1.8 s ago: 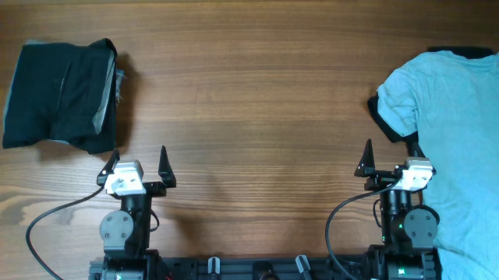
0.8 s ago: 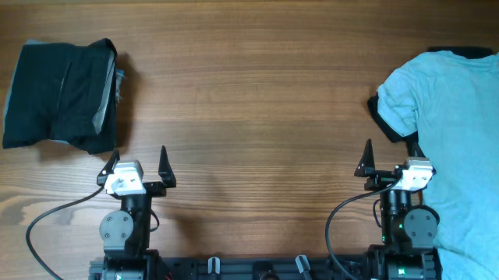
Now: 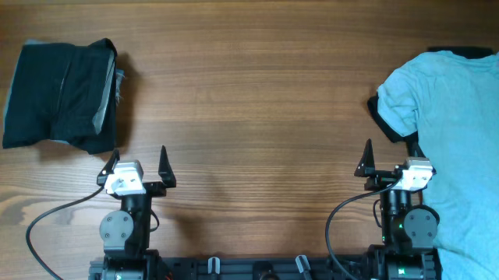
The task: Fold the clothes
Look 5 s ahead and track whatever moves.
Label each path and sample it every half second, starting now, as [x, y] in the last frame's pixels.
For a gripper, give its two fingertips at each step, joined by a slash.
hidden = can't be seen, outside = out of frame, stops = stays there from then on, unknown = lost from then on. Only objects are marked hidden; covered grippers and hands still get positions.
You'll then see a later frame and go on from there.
robot's left gripper: [119, 151]/[161, 148] [119, 151]/[161, 148] [119, 151]/[161, 148] [119, 151]/[161, 148] [119, 151]/[161, 148] [133, 138]/[176, 148] [128, 92]/[170, 85] [146, 92]/[182, 81] [146, 85]/[182, 75] stops
robot's right gripper: [369, 141]/[413, 144] [369, 141]/[413, 144] [369, 141]/[413, 144] [369, 141]/[413, 144] [370, 140]/[414, 144] [343, 154]/[384, 136] [344, 86]/[382, 82] [370, 75]/[397, 87] [391, 32]/[420, 39] [375, 73]/[403, 79] [368, 89]/[390, 95]

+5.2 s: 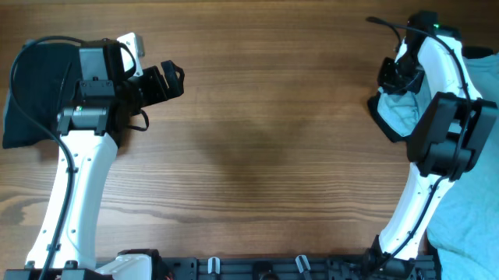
light blue t-shirt: [460, 152] [460, 148] [409, 128] [317, 146] [310, 147] [292, 152] [281, 154] [278, 153] [268, 149] [256, 144] [256, 142]
robot's left gripper: [146, 85]/[182, 75] [134, 76]/[169, 65] [50, 98]/[97, 83] [36, 96]/[86, 80] [195, 101]/[201, 101] [190, 126]/[190, 126] [152, 127]/[158, 125] [197, 70]/[203, 70] [150, 74]/[151, 73] [145, 67]/[156, 61] [164, 74]/[182, 67]
robot's right gripper: [385, 92]/[386, 92] [422, 37]/[422, 37] [290, 16]/[291, 16] [207, 92]/[254, 74] [327, 29]/[372, 43] [336, 36]/[381, 51] [334, 47]/[379, 60] [336, 45]/[381, 58] [337, 68]/[382, 78] [357, 107]/[359, 107] [341, 62]/[342, 62]

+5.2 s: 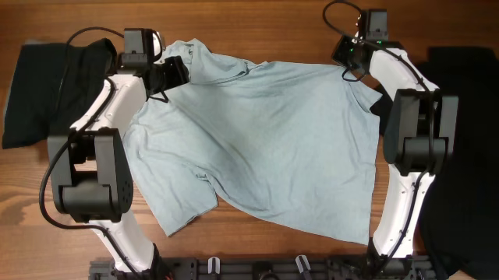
light blue t-shirt: [256, 141] [256, 141] [256, 130] [258, 124] [258, 124] [258, 124] [253, 130] stops
robot's left gripper: [167, 78]/[187, 72] [166, 80]/[188, 74] [166, 80]/[188, 74] [163, 104]/[178, 100] [139, 167]/[158, 154] [159, 213]/[171, 191] [149, 227]/[149, 227] [131, 215]/[136, 200] [106, 161]/[125, 145] [128, 161]/[141, 153] [122, 164]/[135, 157]
robot's right gripper: [338, 54]/[340, 55] [346, 74]/[364, 78] [356, 45]/[356, 46] [354, 23]/[385, 32] [342, 51]/[371, 67] [344, 52]/[374, 68] [349, 52]/[381, 68] [390, 91]/[415, 110] [370, 107]/[397, 122] [370, 99]/[397, 115] [370, 97]/[397, 115]

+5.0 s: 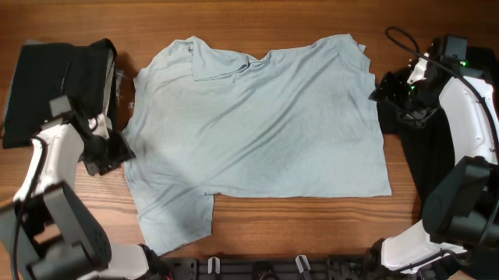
robot's left gripper: [122, 164]/[135, 157] [134, 139]/[146, 136] [133, 144]/[144, 142] [122, 143]/[136, 141] [131, 143]/[132, 142] [125, 150]/[138, 148] [128, 147]/[133, 146] [131, 152]/[131, 152] stops
robot's right gripper: [370, 97]/[397, 115] [365, 97]/[389, 117] [365, 97]/[389, 117] [365, 97]/[389, 117] [364, 97]/[388, 117] [364, 97]/[388, 117] [364, 97]/[388, 117] [373, 113]/[394, 127] [371, 131]/[386, 140] [369, 133]/[383, 138] [372, 145]/[372, 145]

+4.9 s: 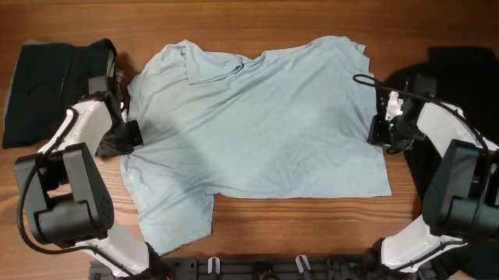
light blue t-shirt: [249, 133] [245, 130] [241, 119] [237, 113] [235, 124] [249, 116] stops
robot's left gripper: [127, 152]/[127, 152] [114, 129]/[114, 129] [40, 68]/[40, 68] [14, 68]/[14, 68] [65, 44]/[65, 44] [138, 39]/[163, 32] [124, 110]/[145, 102] [134, 176]/[154, 167] [132, 185]/[160, 173] [134, 171]/[134, 171] [130, 173]/[150, 161]
robot's right gripper: [368, 141]/[377, 144] [377, 117]/[377, 117] [425, 46]/[426, 46] [454, 83]/[454, 83] [437, 82]/[438, 82] [374, 59]/[397, 78] [384, 100]/[409, 120] [366, 134]/[390, 155] [366, 134]/[390, 154] [370, 147]/[394, 167] [373, 167]/[374, 168]

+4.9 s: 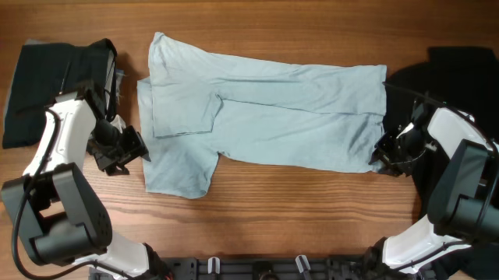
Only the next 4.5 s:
light blue t-shirt: [249, 116] [249, 116] [253, 114] [254, 101] [259, 89] stops
robot's left gripper: [131, 172]/[149, 161] [145, 189]/[160, 180] [133, 157]/[133, 157] [146, 96]/[147, 96] [150, 55]/[150, 55] [146, 47]/[164, 37] [175, 96]/[191, 90] [191, 72]/[191, 72] [199, 58]/[217, 53] [148, 119]/[170, 105]
robot's right gripper: [371, 164]/[378, 171] [370, 167]/[372, 168] [377, 168]/[377, 169] [383, 129]/[383, 129] [392, 94]/[393, 94] [380, 89]/[398, 111] [371, 102]/[390, 120] [372, 102]/[390, 118] [372, 100]/[390, 116] [367, 113]/[388, 128]

